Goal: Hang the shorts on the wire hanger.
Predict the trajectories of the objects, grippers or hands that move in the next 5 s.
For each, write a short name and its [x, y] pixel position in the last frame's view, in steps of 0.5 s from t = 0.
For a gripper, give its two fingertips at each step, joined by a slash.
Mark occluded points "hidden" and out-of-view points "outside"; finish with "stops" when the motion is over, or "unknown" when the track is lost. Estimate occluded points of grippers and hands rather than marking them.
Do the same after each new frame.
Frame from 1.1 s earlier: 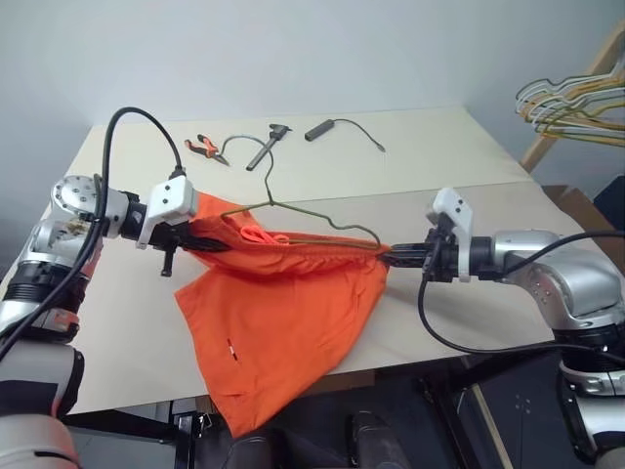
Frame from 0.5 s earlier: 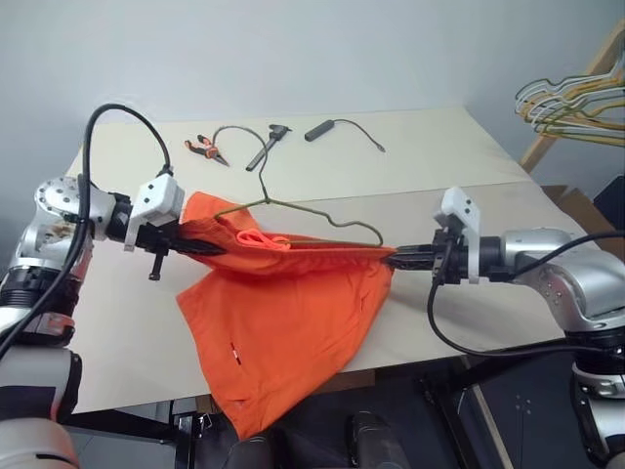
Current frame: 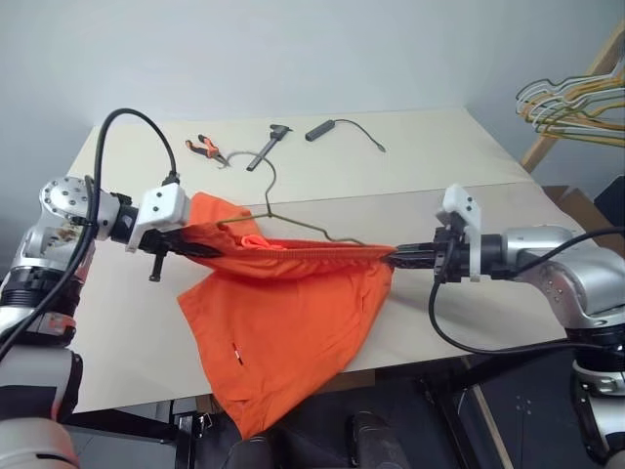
orange shorts: [277, 305] [279, 302] [287, 300] [289, 300] [291, 298] [289, 300] [284, 309] [287, 311] [336, 310] [435, 283] [541, 253]
olive wire hanger: [280, 224] [275, 237] [276, 227] [279, 222] [280, 219] [280, 224] [282, 236] [293, 235] [385, 236] [511, 203] [617, 161]
left gripper: [222, 252]/[223, 256] [219, 256]/[220, 260] [226, 249]/[227, 253] [228, 247]/[228, 251] [228, 245]/[228, 249] [227, 248]/[228, 251] [228, 252]/[228, 256] [237, 247]/[237, 252] [255, 129]/[267, 163] [278, 72]/[301, 102] [297, 50]/[324, 75]
right gripper: [384, 254]/[382, 259] [378, 249]/[375, 255] [373, 240]/[364, 256] [384, 219]/[364, 252] [342, 242]/[329, 265] [337, 245]/[328, 265] [336, 251]/[333, 271] [341, 264]/[339, 271] [408, 287]/[406, 291] [507, 269]/[505, 273] [598, 234]/[596, 239]

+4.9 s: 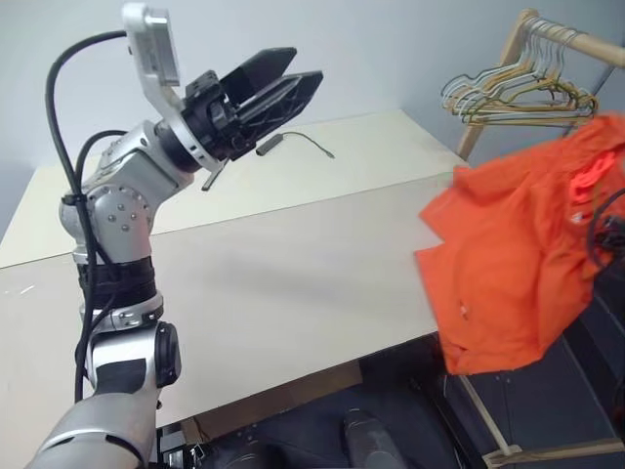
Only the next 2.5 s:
orange shorts: [532, 249] [576, 269] [605, 274] [618, 294] [617, 300] [611, 304]
left gripper: [297, 50]/[323, 74] [300, 52]/[325, 79] [300, 51]/[326, 80] [296, 57]/[322, 91] [283, 71]/[311, 105] [269, 87]/[298, 119]

